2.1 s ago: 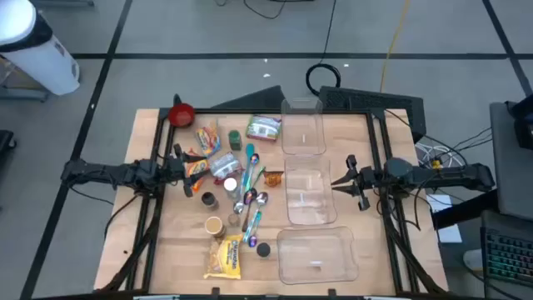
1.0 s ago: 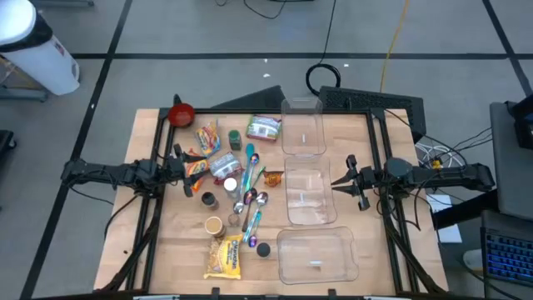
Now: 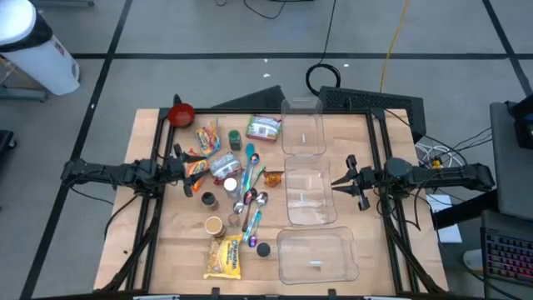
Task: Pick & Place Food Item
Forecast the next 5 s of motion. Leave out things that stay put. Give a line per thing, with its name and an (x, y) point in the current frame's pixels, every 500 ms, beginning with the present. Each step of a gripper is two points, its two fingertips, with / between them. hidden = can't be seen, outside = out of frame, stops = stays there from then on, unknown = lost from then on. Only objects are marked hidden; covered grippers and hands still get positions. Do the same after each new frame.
robot's left gripper: (208, 159)/(211, 171) (208, 159)/(211, 171) (208, 159)/(211, 171) (208, 159)/(211, 171) (208, 159)/(211, 171) (204, 152)/(207, 164) (199, 144)/(203, 155) (201, 133)/(210, 142) (215, 122)/(227, 132) (224, 135)/(233, 144) (217, 133)/(228, 141)

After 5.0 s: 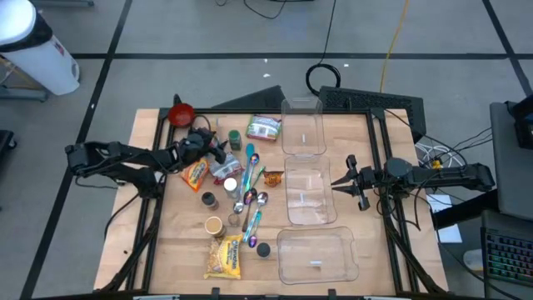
spice jar with green lid: (235, 140) (235, 140) (236, 140) (237, 141) (237, 140) (237, 140) (239, 137) (247, 145) (259, 170) (260, 181) (261, 183)
robot's left gripper: (218, 134)/(229, 143) (226, 133)/(235, 143) (227, 133)/(236, 144) (226, 131)/(236, 141) (234, 128)/(244, 139) (236, 130)/(244, 139) (237, 127)/(244, 134) (255, 133)/(259, 143) (264, 163)/(262, 175) (265, 172)/(261, 185) (268, 174)/(264, 187)
robot's right gripper: (332, 188)/(331, 186) (332, 188)/(331, 186) (332, 188)/(331, 186) (332, 188)/(331, 186) (332, 188)/(331, 186) (332, 188)/(331, 186) (332, 188)/(331, 186) (332, 188)/(331, 186) (335, 185)/(334, 182) (340, 179)/(339, 176) (323, 165)/(323, 162)

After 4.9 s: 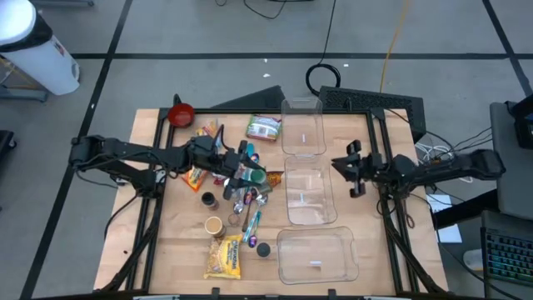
spice jar with green lid: (261, 181) (264, 190) (267, 199) (270, 200) (270, 202) (270, 203) (274, 199) (293, 178) (293, 178) (293, 181) (292, 184)
robot's left gripper: (266, 172)/(262, 185) (278, 187)/(273, 200) (278, 197)/(272, 211) (278, 194)/(273, 207) (279, 197)/(272, 211) (278, 198)/(272, 211) (276, 175)/(270, 201) (269, 158)/(265, 184) (292, 170)/(288, 193) (302, 173)/(300, 195) (301, 180)/(299, 193)
robot's right gripper: (330, 164)/(329, 161) (292, 197)/(290, 186) (277, 210)/(274, 189) (276, 216)/(273, 193) (272, 215)/(269, 192) (267, 213)/(265, 198) (273, 210)/(271, 198) (289, 186)/(292, 175) (287, 186)/(289, 175) (287, 190)/(288, 179) (289, 197)/(291, 180)

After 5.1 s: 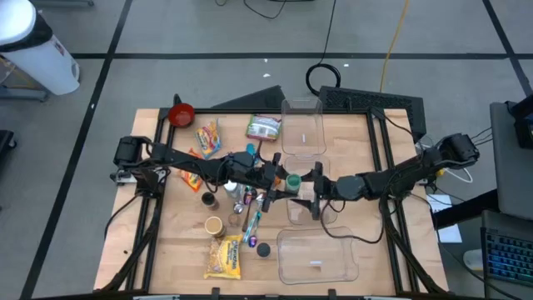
spice jar with green lid: (292, 184) (292, 178) (291, 177) (291, 176) (296, 174) (306, 172) (315, 173) (316, 173) stops
robot's left gripper: (300, 182)/(298, 194) (297, 175)/(296, 187) (297, 176)/(296, 188) (297, 175)/(296, 187) (290, 166)/(289, 190) (267, 157)/(266, 179) (255, 149)/(254, 170) stops
robot's right gripper: (291, 198)/(293, 180) (298, 187)/(300, 166) (289, 184)/(292, 163) (290, 180)/(291, 169) (295, 179)/(296, 167) (306, 176)/(308, 165) (314, 175)/(318, 166) (314, 175)/(318, 167) (315, 176)/(319, 167) (315, 177)/(320, 166) (310, 179)/(314, 167)

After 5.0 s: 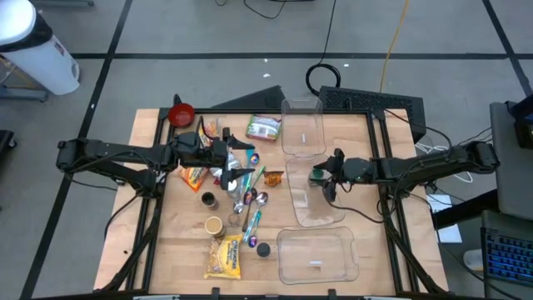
robot's left gripper: (255, 148)/(255, 169) (255, 148)/(255, 170) (255, 149)/(255, 170) (255, 149)/(255, 170) (255, 149)/(255, 170) (255, 149)/(255, 170) (251, 141)/(251, 160) (247, 138)/(247, 157) (245, 144)/(249, 159) (257, 160)/(258, 177) (263, 163)/(265, 179)
robot's right gripper: (311, 179)/(314, 168) (313, 186)/(314, 176) (337, 193)/(337, 193) (350, 201)/(350, 201) (342, 209)/(342, 209) (343, 205)/(343, 205) (336, 175)/(336, 175) (331, 180)/(331, 180) (324, 184)/(324, 184) (324, 161)/(324, 161) (326, 158)/(328, 151)

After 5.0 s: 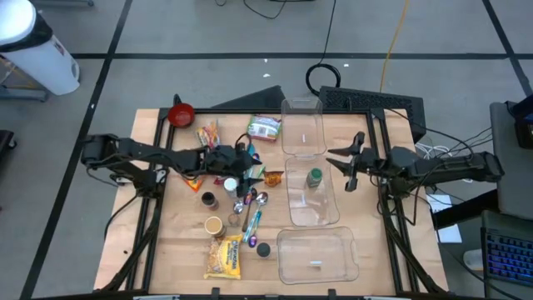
small orange-brown packet: (273, 178) (273, 178) (273, 178) (274, 174) (277, 173) (279, 175) (279, 179) (284, 176) (292, 170) (298, 167) (298, 169)
robot's left gripper: (263, 163)/(265, 179) (266, 169)/(268, 182) (268, 171)/(268, 176) (266, 167)/(266, 167) (270, 164)/(270, 164) (270, 168)/(270, 168) (270, 171)/(270, 171) (270, 170)/(270, 172) (267, 163)/(267, 171) stops
robot's right gripper: (326, 158)/(327, 151) (326, 158)/(328, 151) (326, 159)/(327, 151) (326, 159)/(327, 151) (319, 163)/(321, 153) (294, 172)/(296, 157) (281, 179)/(281, 166) (282, 172)/(282, 172) (300, 160)/(300, 160) (301, 164)/(301, 164) (300, 165)/(300, 165)

